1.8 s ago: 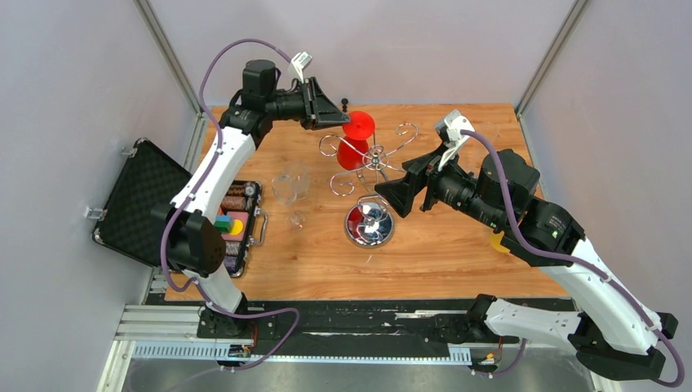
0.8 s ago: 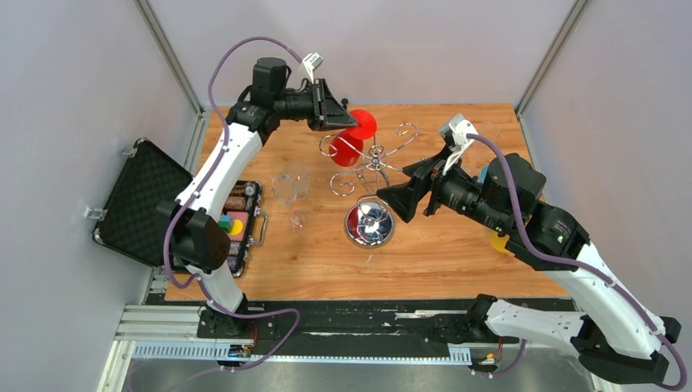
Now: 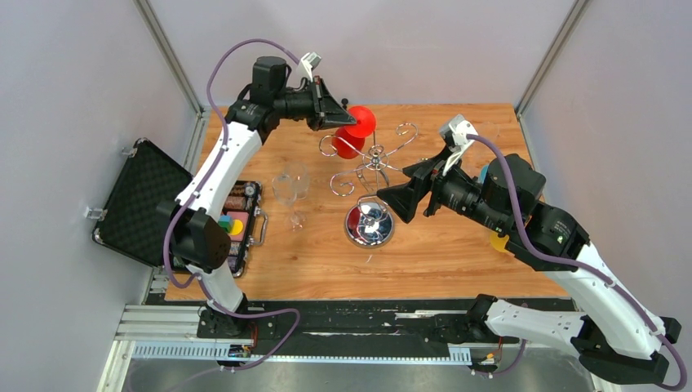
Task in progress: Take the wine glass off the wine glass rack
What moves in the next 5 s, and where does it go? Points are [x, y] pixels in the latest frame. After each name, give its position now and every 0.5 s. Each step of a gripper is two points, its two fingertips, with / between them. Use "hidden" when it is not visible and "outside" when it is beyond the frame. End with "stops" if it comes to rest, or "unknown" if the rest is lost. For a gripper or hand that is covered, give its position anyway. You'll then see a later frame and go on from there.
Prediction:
red wine glass: [354, 134] [350, 133] [356, 126] [361, 125] [364, 129] [361, 137] [352, 137] [337, 121] [322, 110] [314, 111] [319, 124]
robot's left gripper: [354, 121]/[354, 121] [350, 117]/[350, 117] [353, 107]/[353, 107] [361, 108]/[361, 108] [363, 113]/[363, 113] [360, 124]/[360, 124] [352, 128]/[352, 128] [337, 113]/[337, 113] [325, 96]/[325, 96] [311, 107]/[311, 107] [327, 146]/[327, 146]
robot's right gripper: [379, 191]/[403, 171] [378, 191]/[402, 171] [378, 191]/[403, 171] [380, 191]/[404, 170] [380, 191]/[404, 171] [379, 191]/[403, 172] [372, 188]/[396, 171] [369, 187]/[393, 170] [372, 183]/[397, 164] [368, 169]/[393, 149] [357, 164]/[382, 144]

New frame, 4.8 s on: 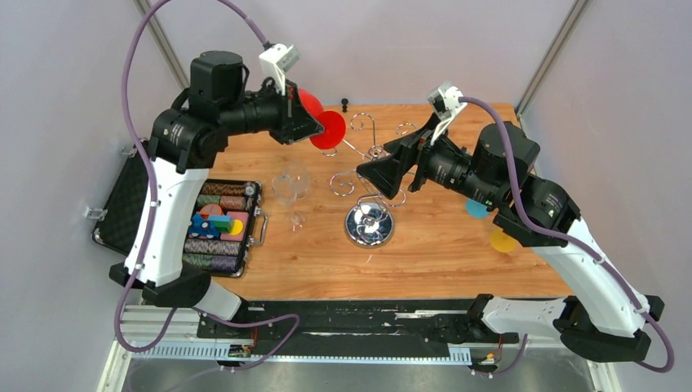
red wine glass: [316, 116] [323, 136] [331, 152] [338, 154] [338, 157] [338, 159] [368, 165] [388, 167] [399, 168] [387, 175] [369, 172]
robot's left gripper: [322, 128]/[322, 128] [331, 176]/[331, 176] [344, 195]/[344, 195] [350, 201]/[350, 201] [355, 207]/[355, 207] [353, 203]/[362, 224] [343, 194]/[362, 238] [344, 185]/[367, 226] [327, 159]/[352, 188] [302, 136]/[324, 146] [308, 145]/[323, 149]
robot's right gripper: [359, 166]/[384, 146] [353, 163]/[378, 143] [344, 176]/[365, 159] [341, 187]/[356, 174] [336, 189]/[339, 187] [338, 193]/[339, 192] [367, 199]/[369, 197] [397, 198]/[399, 195] [404, 194]/[406, 191] [400, 191]/[402, 187] [387, 179]/[389, 176]

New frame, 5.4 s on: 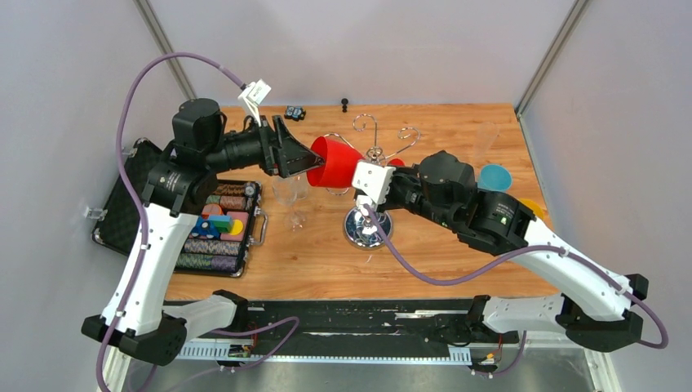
red wine glass: [349, 166] [343, 163] [337, 160] [317, 137] [283, 103] [265, 97] [252, 112] [253, 128] [262, 145] [266, 156] [267, 158]
robot's left gripper: [308, 155]/[323, 159] [312, 163]/[319, 165] [313, 162]/[313, 162] [297, 136]/[297, 136] [258, 104]/[258, 104] [247, 98]/[247, 98] [232, 116]/[232, 116] [237, 130]/[237, 130] [245, 148]/[245, 148] [250, 160]/[250, 160] [254, 159]/[255, 159]
robot's right gripper: [370, 172]/[371, 169] [360, 169]/[361, 166] [360, 166]/[361, 161] [366, 166]/[378, 140] [386, 168]/[406, 138] [402, 176]/[425, 145] [415, 183]/[440, 152] [432, 195]/[456, 166] [426, 202]/[450, 172] stops

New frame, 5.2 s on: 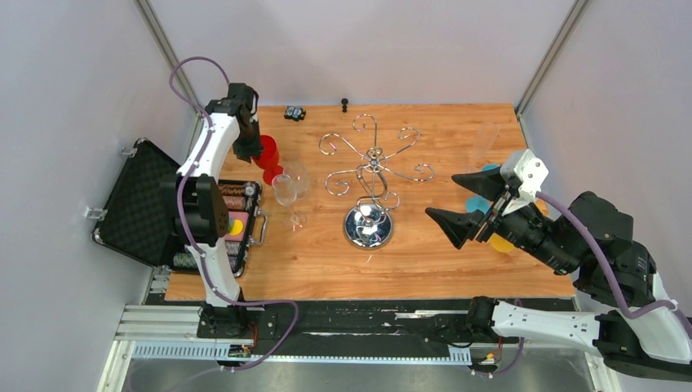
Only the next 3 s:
robot's left gripper: [252, 161]/[257, 160] [246, 152]/[259, 150] [241, 136]/[264, 134] [244, 136]/[273, 136] [236, 146]/[272, 150] [232, 154]/[268, 160] [234, 160]/[269, 168]
robot's right gripper: [425, 208]/[450, 176] [423, 207]/[450, 174] [406, 200]/[440, 165] [383, 171]/[423, 142] [433, 118]/[477, 113] [454, 123]/[498, 126] [475, 133]/[519, 145]

